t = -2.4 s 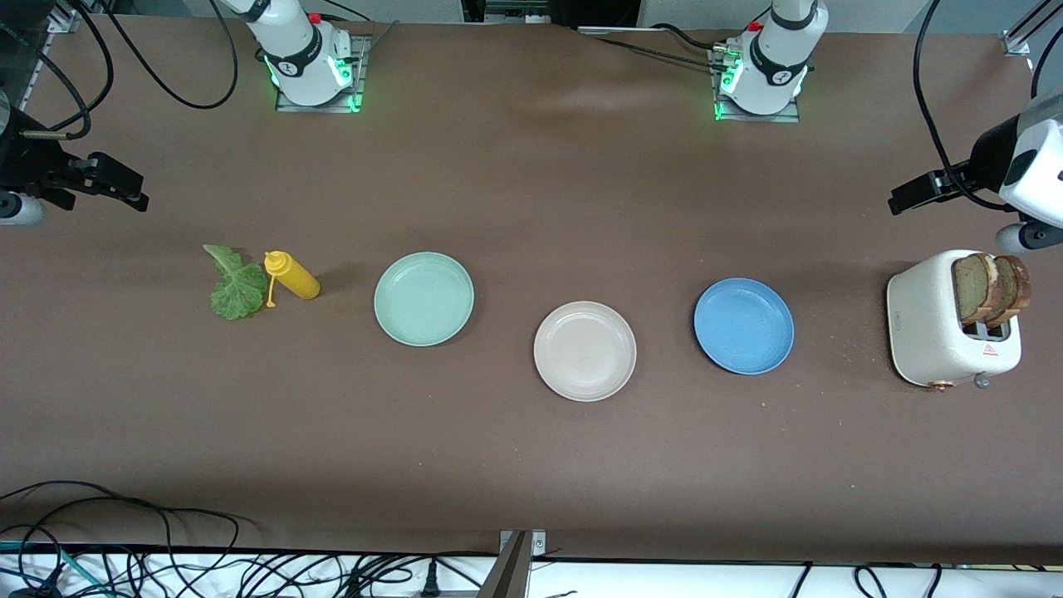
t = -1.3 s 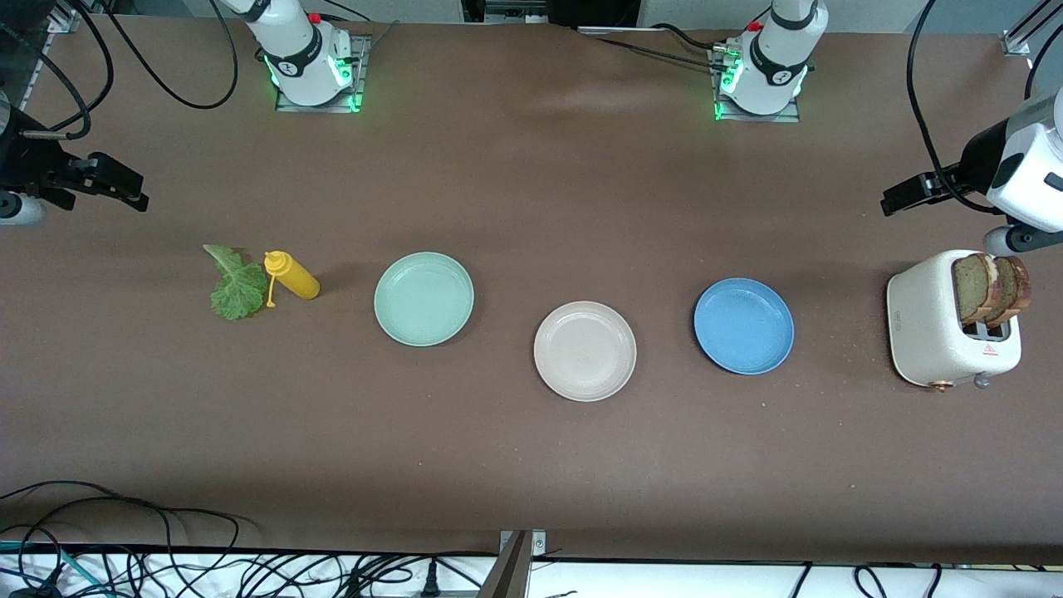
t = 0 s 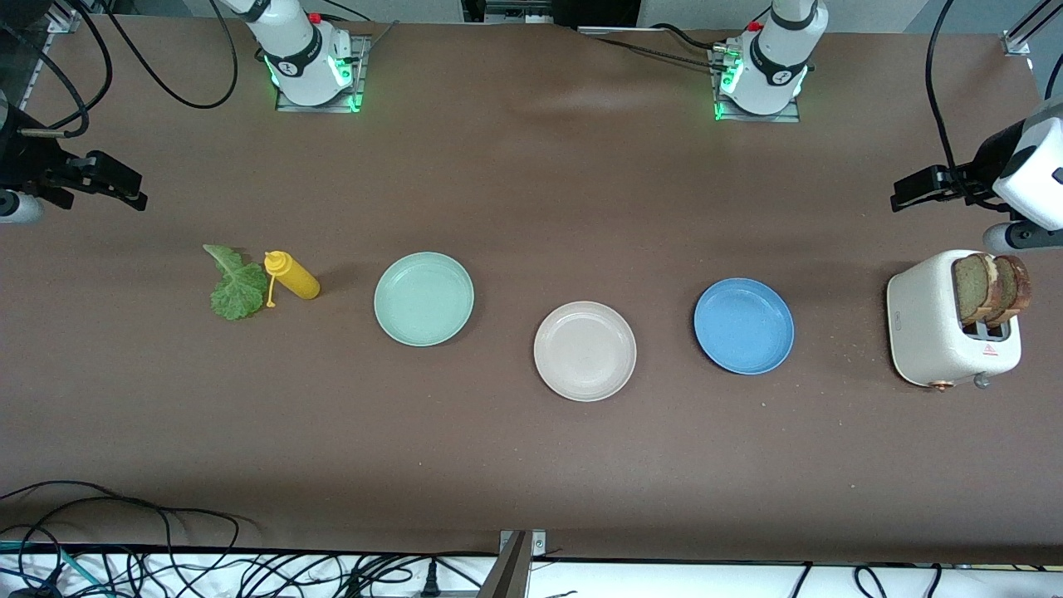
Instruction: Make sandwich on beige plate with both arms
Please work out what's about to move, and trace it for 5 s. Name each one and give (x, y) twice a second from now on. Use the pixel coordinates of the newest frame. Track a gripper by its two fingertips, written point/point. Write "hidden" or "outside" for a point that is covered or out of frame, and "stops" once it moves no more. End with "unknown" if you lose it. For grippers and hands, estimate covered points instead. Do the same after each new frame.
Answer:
robot's left gripper: (895, 203)/(963, 197) (896, 203)/(964, 198) (896, 204)/(964, 199) (931, 242)/(997, 237) (952, 284)/(1013, 282) (954, 300)/(1014, 302) (953, 295)/(1010, 297) (963, 289)/(1020, 291) (958, 282)/(1014, 284) (954, 277)/(1010, 278) (953, 274)/(1000, 275)

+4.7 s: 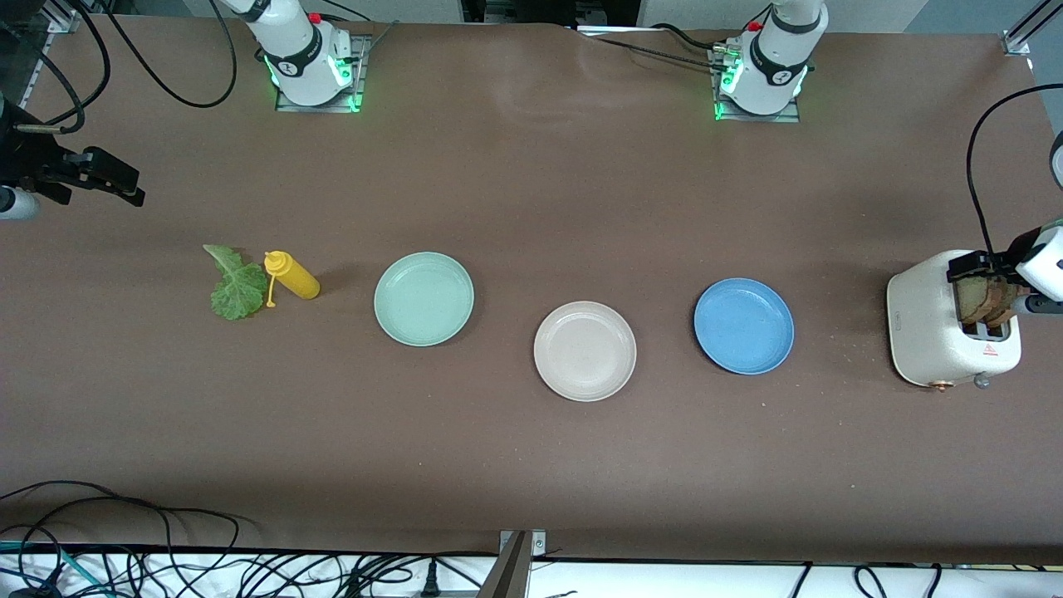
light bread slice: (975, 289) (980, 291) (985, 293) (960, 295) (838, 300) (715, 304) (621, 318) (577, 331) (565, 336) stops
robot's left gripper: (951, 277)/(1007, 278) (959, 273)/(994, 274) (980, 271)/(987, 272) (1025, 275)/(1031, 276) (971, 272)/(976, 274) (756, 280)/(759, 282) (639, 303)/(642, 305) (590, 312)/(593, 313) (579, 320)/(582, 321) (580, 324)/(582, 325) (588, 325)/(596, 328)

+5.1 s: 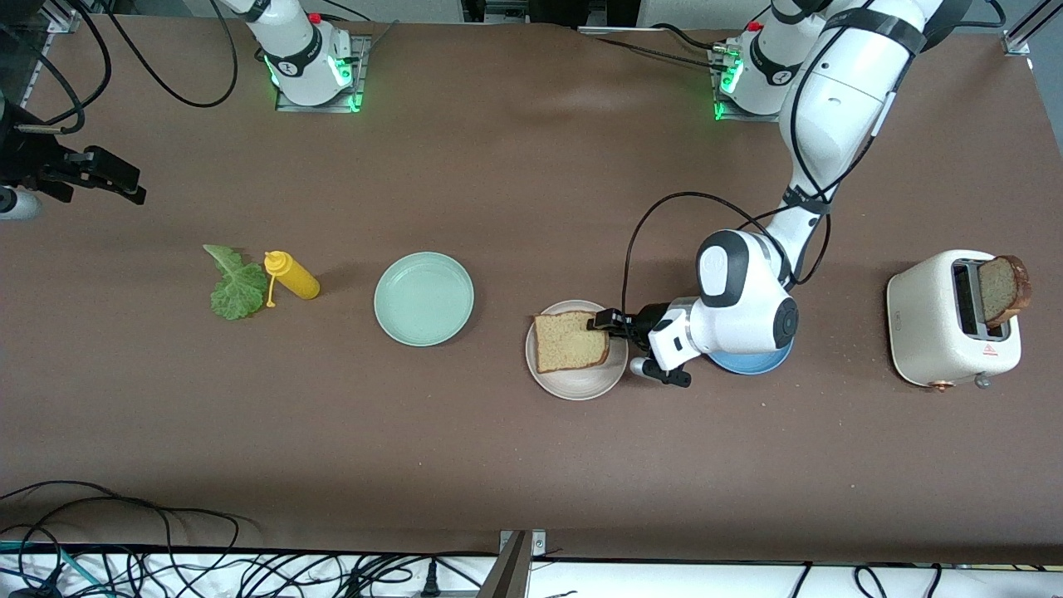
robot's left gripper: (588, 324)/(604, 330) (602, 326)/(636, 341) (646, 329)/(686, 346) (736, 336)/(782, 351) (819, 312)/(876, 324) (866, 265)/(932, 271) (902, 236)/(975, 240) (897, 234)/(968, 240) (908, 238)/(976, 242) stops
robot's right gripper: (72, 196)/(139, 198) (110, 221)/(171, 223) (131, 256)/(186, 260) (167, 269)/(214, 261) (192, 277)/(235, 266) (213, 273)/(233, 267) (223, 268)/(223, 268) (219, 266)/(219, 266) (216, 277)/(234, 271) (216, 277)/(235, 271) (220, 274)/(226, 273)

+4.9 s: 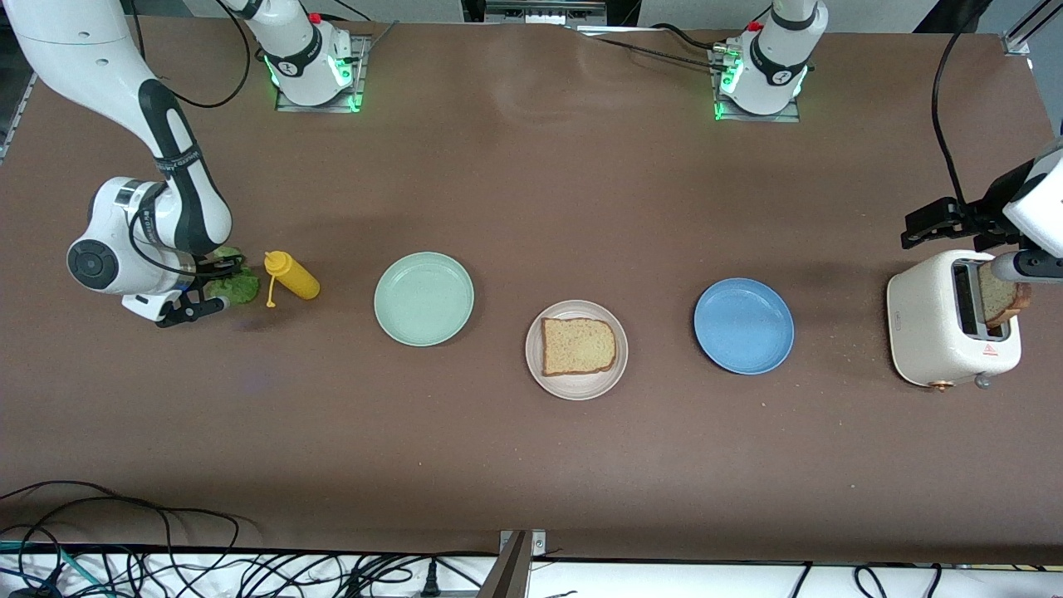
green lettuce leaf: (229, 279) (218, 282) (198, 285) (256, 294) (361, 340) (466, 378) (518, 380) (545, 369) (565, 361) stops
robot's right gripper: (220, 274)/(226, 273) (206, 272)/(211, 270) (178, 271)/(184, 270) (248, 273)/(254, 273) (371, 314)/(376, 316) (476, 375)/(480, 378) (569, 350)/(572, 353) (580, 334)/(587, 342) (551, 313)/(580, 339) (462, 295)/(506, 316) (318, 295)/(373, 296)

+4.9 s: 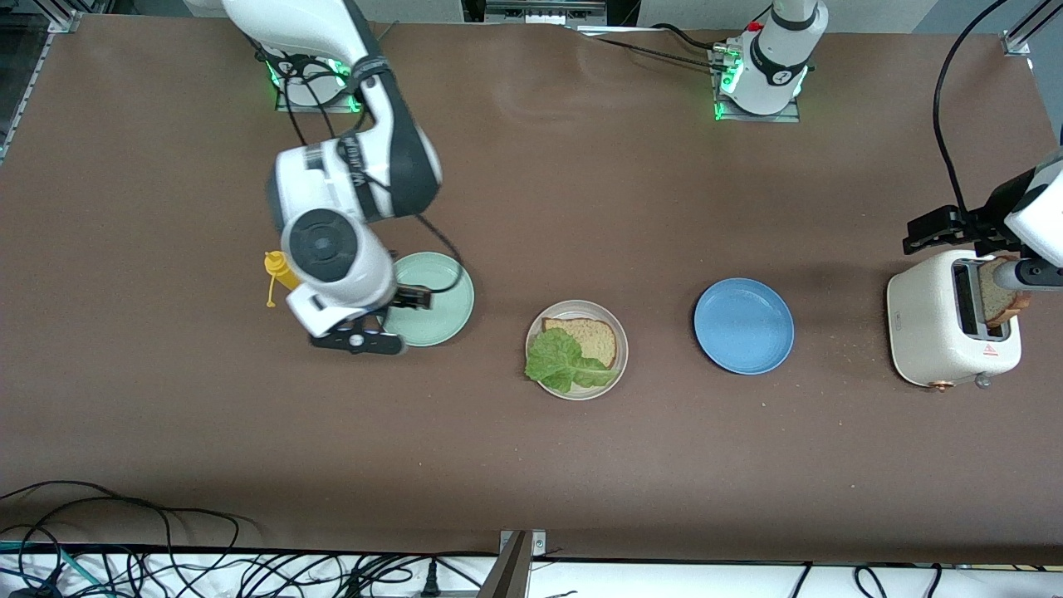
yellow mustard bottle: (292, 276) (292, 276) (292, 276) (292, 276) (292, 276) (292, 276) (292, 281) (292, 291) (295, 304) (338, 342) (414, 346)
robot's right gripper: (360, 297)/(414, 304) (227, 280)/(284, 270) (140, 252)/(181, 224) (174, 269)/(196, 228) (219, 287)/(235, 242) (268, 290)/(276, 247) (290, 298)/(298, 256) (303, 289)/(306, 270) (308, 308)/(309, 300) (349, 344)/(350, 336) (406, 342)/(409, 335)

